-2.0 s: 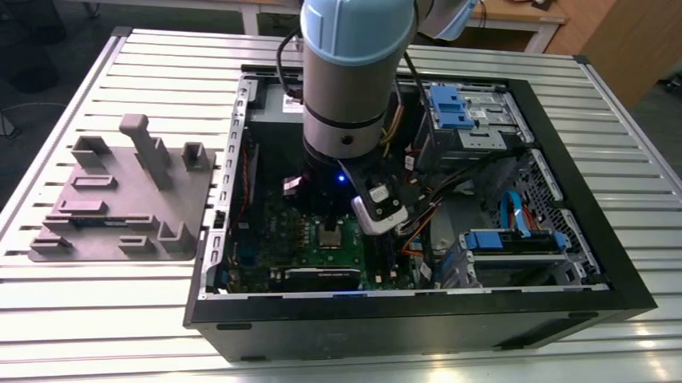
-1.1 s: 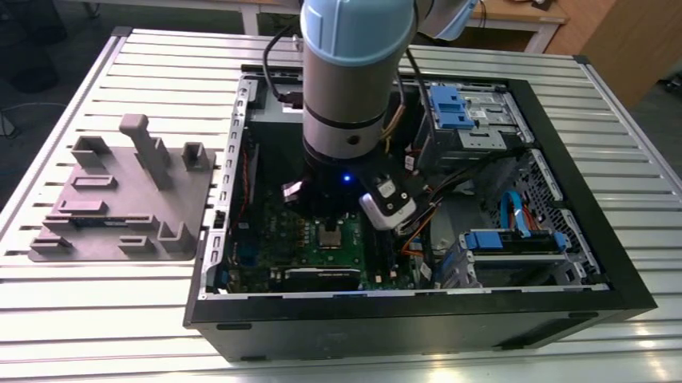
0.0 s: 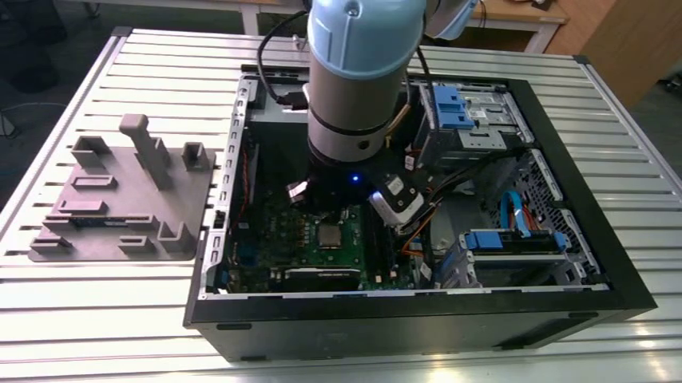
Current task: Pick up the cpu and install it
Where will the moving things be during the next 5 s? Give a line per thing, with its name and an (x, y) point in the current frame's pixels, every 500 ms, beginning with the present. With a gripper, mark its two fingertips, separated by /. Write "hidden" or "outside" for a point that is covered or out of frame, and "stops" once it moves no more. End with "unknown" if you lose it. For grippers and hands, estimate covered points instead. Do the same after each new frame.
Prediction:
gripper: (335, 215)/(335, 215) (336, 215)/(336, 215) (336, 214)/(336, 214) (344, 209)/(344, 209) (351, 207)/(351, 207) stops

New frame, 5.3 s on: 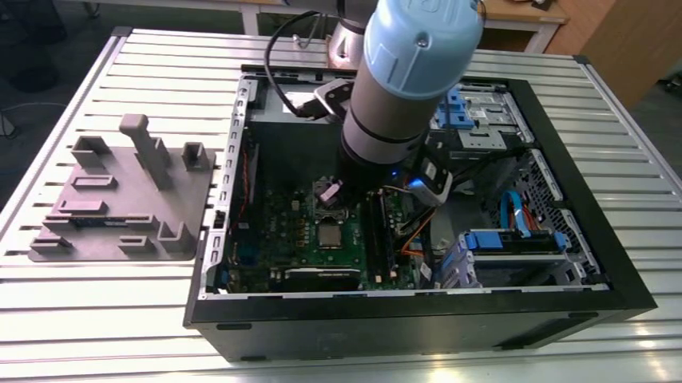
gripper: (351, 203)/(351, 203) (353, 199)/(353, 199) (355, 194)/(354, 194) (356, 190)/(355, 190) (356, 188)/(356, 188) (359, 188)/(359, 188) stops

